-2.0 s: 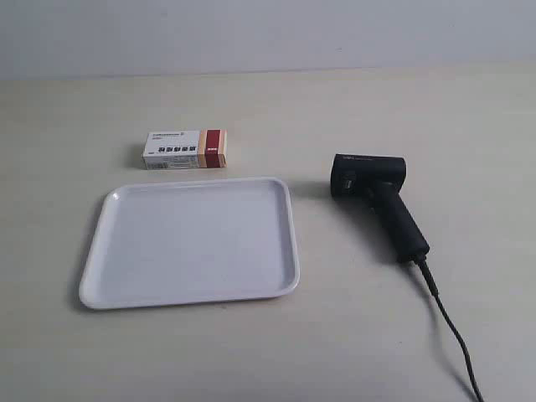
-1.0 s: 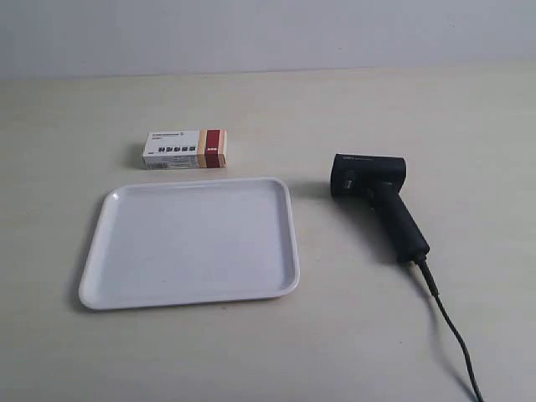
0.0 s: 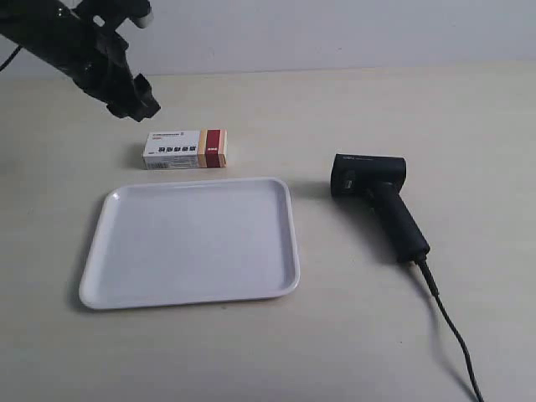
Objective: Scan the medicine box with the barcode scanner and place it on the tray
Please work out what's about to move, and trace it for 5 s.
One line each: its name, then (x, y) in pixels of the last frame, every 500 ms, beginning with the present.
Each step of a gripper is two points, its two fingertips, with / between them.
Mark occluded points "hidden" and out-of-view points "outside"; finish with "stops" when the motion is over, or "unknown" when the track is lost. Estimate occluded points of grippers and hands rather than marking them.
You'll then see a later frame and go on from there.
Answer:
white and red medicine box: (185, 149) (185, 149) (185, 149) (186, 147) (185, 142) (150, 49) (143, 122) (139, 178) (140, 194) (144, 197) (146, 199)
black corded barcode scanner: (380, 203) (380, 203) (380, 203) (380, 203) (380, 203) (380, 203) (380, 203) (379, 203) (378, 204) (368, 206) (360, 203)
robot's left gripper: (128, 84)/(155, 113) (181, 102)/(191, 136) (199, 119)/(206, 154) (204, 125)/(210, 160) (203, 121)/(212, 151) (149, 18)/(188, 31) (129, 160)/(172, 156) (127, 149)/(170, 141) (131, 177)/(173, 170) (130, 178)/(172, 171) (136, 190)/(178, 186)
robot's right gripper: outside outside outside outside outside outside (375, 182)/(431, 177) (354, 202)/(412, 189) (360, 203)/(398, 191) (363, 195)/(403, 182) (335, 212)/(375, 190)

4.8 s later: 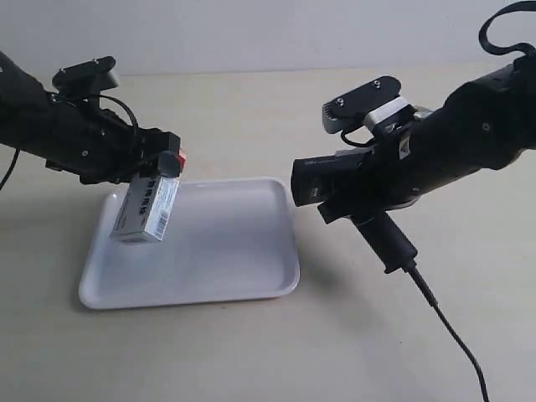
white and red medicine box: (149, 195) (142, 205) (151, 213) (163, 226) (163, 236) stops
black corded barcode scanner: (353, 206) (370, 198) (380, 196) (375, 216) stops
robot's left gripper: (141, 176)/(182, 171) (119, 190)/(163, 187) (153, 182)/(192, 197) (176, 189)/(206, 216) (172, 206)/(206, 246) (164, 142)/(210, 181) (69, 119)/(71, 119) outside outside stops
robot's right gripper: (334, 208)/(373, 187) (332, 215)/(373, 189) (367, 188)/(413, 177) (355, 219)/(398, 210) (350, 221)/(402, 213) (396, 92)/(466, 89) (508, 93)/(509, 93) (525, 81)/(526, 81) stops

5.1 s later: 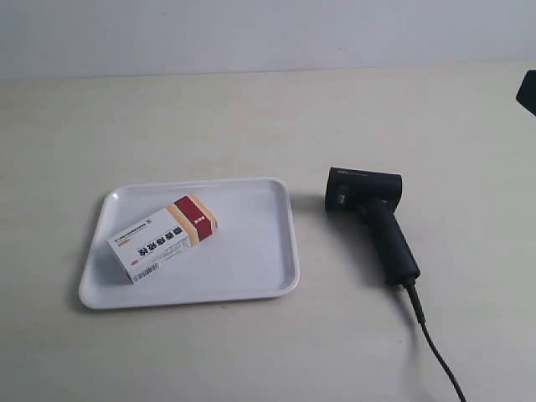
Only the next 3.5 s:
robot's right gripper: (525, 81)/(526, 81) (522, 182)/(523, 182) (534, 218)/(534, 218) outside outside outside stops

